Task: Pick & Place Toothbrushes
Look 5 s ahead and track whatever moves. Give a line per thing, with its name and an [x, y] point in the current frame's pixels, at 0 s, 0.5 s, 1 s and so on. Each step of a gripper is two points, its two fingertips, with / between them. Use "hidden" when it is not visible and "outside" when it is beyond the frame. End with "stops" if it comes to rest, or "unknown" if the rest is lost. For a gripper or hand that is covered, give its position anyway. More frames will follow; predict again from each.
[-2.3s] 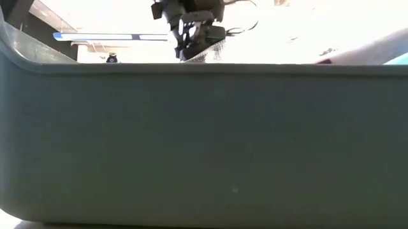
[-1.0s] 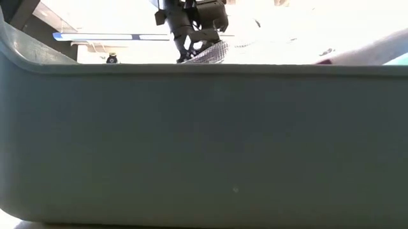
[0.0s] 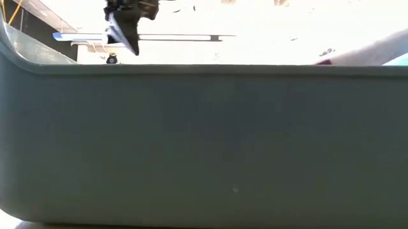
left gripper: [136, 55]/[138, 53] [101, 69]/[105, 67] [83, 69]/[87, 67] [69, 75]/[77, 71] [51, 92]/[65, 85] [22, 95]/[41, 86] [8, 105]/[27, 95] [10, 99]/[27, 89] outside outside outside

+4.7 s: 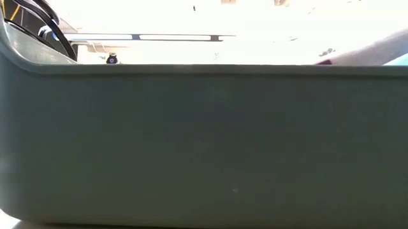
blue packaged toothbrush: hidden hidden hidden hidden [110, 51] [164, 39] [183, 43] [192, 49] [200, 54] [205, 58] hidden
left gripper: outside outside outside [39, 94]/[43, 91] [81, 65]/[85, 63] [160, 46]/[163, 43] [182, 49]/[185, 46] [192, 57]/[195, 54] [201, 65]/[204, 62] [207, 70]/[210, 67] [187, 87]/[198, 82]

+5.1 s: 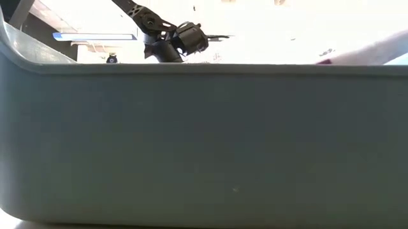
left gripper: [182, 91]/[194, 86] [205, 74]/[210, 71] [187, 65]/[191, 63] [169, 45]/[173, 44] [142, 29]/[146, 28] [113, 32]/[119, 31] [91, 60]/[101, 56] [69, 88]/[84, 82] [58, 99]/[77, 91] [56, 99]/[77, 91] [61, 94]/[81, 87]

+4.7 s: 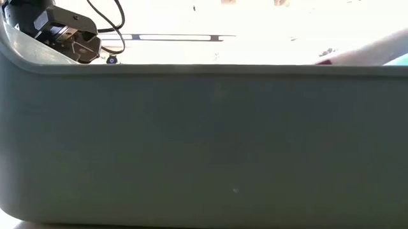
green packaged toothbrush: hidden hidden hidden hidden hidden hidden hidden hidden hidden [104, 44] [134, 6]
left gripper: [55, 99]/[77, 92] [65, 91]/[84, 83] [63, 96]/[82, 89] [57, 112]/[75, 105] [55, 126]/[69, 120] [57, 130]/[66, 127] [58, 132]/[62, 130] [60, 115]/[65, 113] [72, 89]/[76, 86] [104, 46]/[108, 43] [138, 5]/[141, 2]

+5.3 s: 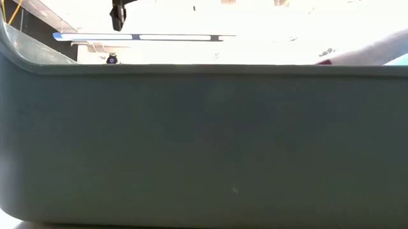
green packaged toothbrush: hidden hidden hidden hidden [196, 2] [196, 2] [197, 2] [202, 7] [213, 17] [223, 28] [227, 36]
left gripper: outside outside outside outside outside outside outside [189, 1]/[189, 0] [177, 0]/[176, 0] [164, 0]/[163, 0] [160, 1]/[159, 0]

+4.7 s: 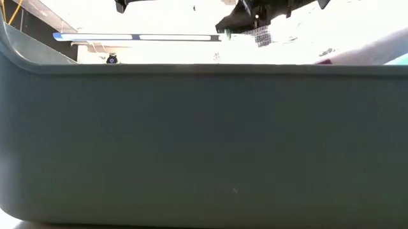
green packaged toothbrush: [228, 32] [227, 38] [227, 44] [226, 50] [226, 51] hidden hidden hidden hidden hidden hidden
left gripper: [159, 0]/[158, 0] [160, 2]/[160, 0] [161, 3]/[162, 1] [163, 5]/[164, 1] [162, 7]/[164, 3] [161, 9]/[163, 5] [161, 8]/[163, 4] outside outside [128, 42]/[133, 23] [117, 50]/[121, 38]
right gripper: [217, 32]/[215, 26] [221, 42]/[217, 30] [224, 51]/[218, 34] [227, 60]/[220, 38] [225, 45]/[221, 27] [222, 22]/[222, 12] outside outside outside outside outside

